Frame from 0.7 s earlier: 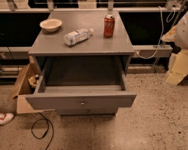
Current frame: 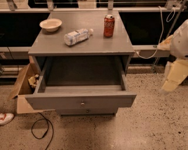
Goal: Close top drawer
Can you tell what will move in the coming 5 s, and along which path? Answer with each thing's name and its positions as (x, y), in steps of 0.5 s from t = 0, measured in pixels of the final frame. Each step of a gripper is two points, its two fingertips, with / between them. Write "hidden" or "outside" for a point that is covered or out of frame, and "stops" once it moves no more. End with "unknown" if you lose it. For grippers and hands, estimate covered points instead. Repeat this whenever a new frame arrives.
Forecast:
gray top drawer: (82, 83) (82, 83) (82, 83) (82, 83) (82, 83) (82, 83) (82, 83) (82, 82) (82, 80) (82, 77) (82, 74)
robot gripper: (157, 47)/(162, 93) (143, 67)/(147, 109) (129, 86)/(133, 125) (129, 91)/(132, 124) (128, 96)/(131, 123) (128, 105)/(129, 115) (122, 106)/(123, 108) (117, 105)/(118, 106) (114, 101)/(114, 103) (111, 97)/(111, 99) (109, 93)/(110, 95)

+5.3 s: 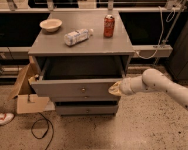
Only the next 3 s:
gray top drawer: (83, 72) (83, 71) (83, 70) (83, 68) (83, 66) (83, 65) (83, 63)
robot gripper: (108, 90)/(109, 92) (108, 88)/(109, 90) (109, 87)/(110, 89) (110, 83)/(111, 85) (111, 81)/(112, 83) (113, 79)/(114, 81) (114, 77)/(115, 79)

